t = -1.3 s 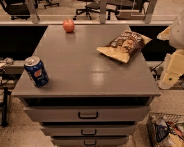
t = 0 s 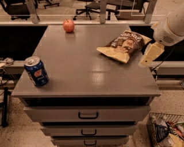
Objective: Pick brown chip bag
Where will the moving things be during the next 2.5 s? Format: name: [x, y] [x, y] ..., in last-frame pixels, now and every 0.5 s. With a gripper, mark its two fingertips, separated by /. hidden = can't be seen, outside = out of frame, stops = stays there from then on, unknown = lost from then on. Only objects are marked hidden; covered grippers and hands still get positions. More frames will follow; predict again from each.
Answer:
brown chip bag: [124, 46] [124, 46] [124, 46] [124, 46] [121, 43] [119, 39]
robot gripper: [141, 65]/[152, 27] [132, 58]/[146, 31] [125, 54]/[140, 33] [120, 52]/[132, 37] [119, 48]/[124, 41] [119, 41]/[123, 37]

